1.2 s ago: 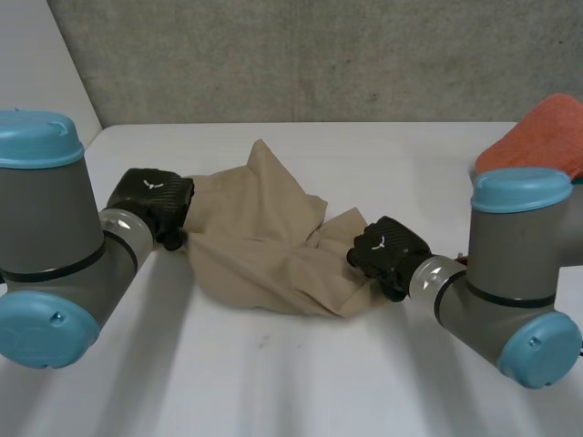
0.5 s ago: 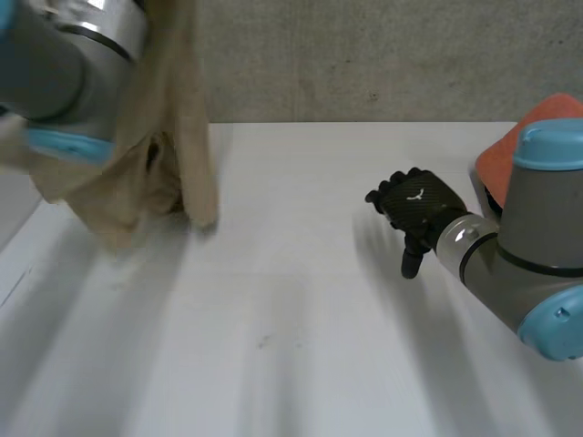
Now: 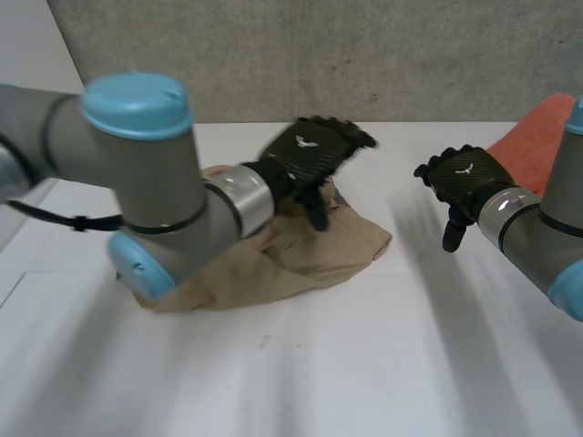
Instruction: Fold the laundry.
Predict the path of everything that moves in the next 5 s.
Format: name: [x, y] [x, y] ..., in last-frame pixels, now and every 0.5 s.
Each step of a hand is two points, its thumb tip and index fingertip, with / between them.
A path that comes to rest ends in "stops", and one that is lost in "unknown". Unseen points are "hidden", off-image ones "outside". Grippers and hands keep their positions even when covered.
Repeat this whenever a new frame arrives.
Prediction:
khaki shorts: [251, 243] [252, 236] [255, 198] [272, 177] [296, 239] [294, 242] [292, 245] [277, 181] [259, 100] [241, 18] [264, 125]
left black-gloved robot hand: [321, 228]/[374, 144] [201, 290]/[227, 218] [169, 217]/[185, 179] [160, 104]/[168, 83] [199, 147]/[208, 125] [210, 239]/[226, 209] [222, 332]/[245, 293] outside outside outside outside
right black-gloved robot hand: [449, 249]/[416, 174] [387, 277]/[341, 230] [389, 203]/[366, 175] [409, 125]/[399, 100] [390, 137]/[380, 113] [401, 198]/[387, 173] [413, 258]/[395, 232] outside outside outside outside

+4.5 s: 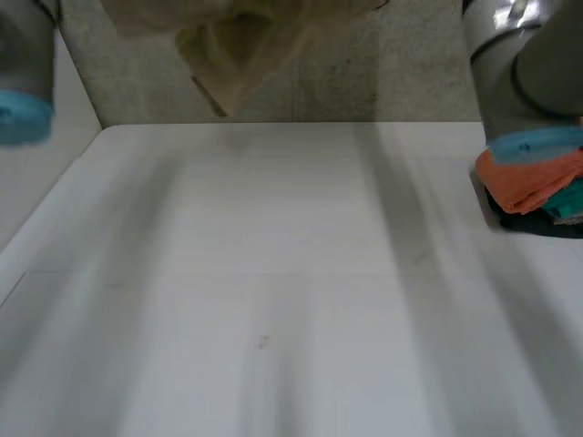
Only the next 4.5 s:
khaki shorts: [241, 18] [264, 125] [287, 232] [301, 296] [300, 295] [299, 293] [308, 304] [319, 319] [325, 271] [330, 224]
left black-gloved robot hand: outside outside outside [229, 231]/[258, 193] [215, 233]/[244, 188] [185, 232]/[218, 172] [181, 320]/[220, 266] [183, 432]/[228, 387] [203, 287]/[238, 238] [239, 193]/[265, 124]
right black-gloved robot hand: outside outside outside [452, 342]/[420, 315] [449, 338]/[420, 311] [445, 331]/[419, 306] [468, 352]/[434, 326] [496, 380]/[454, 352] [471, 322]/[438, 278] [460, 280]/[435, 206]

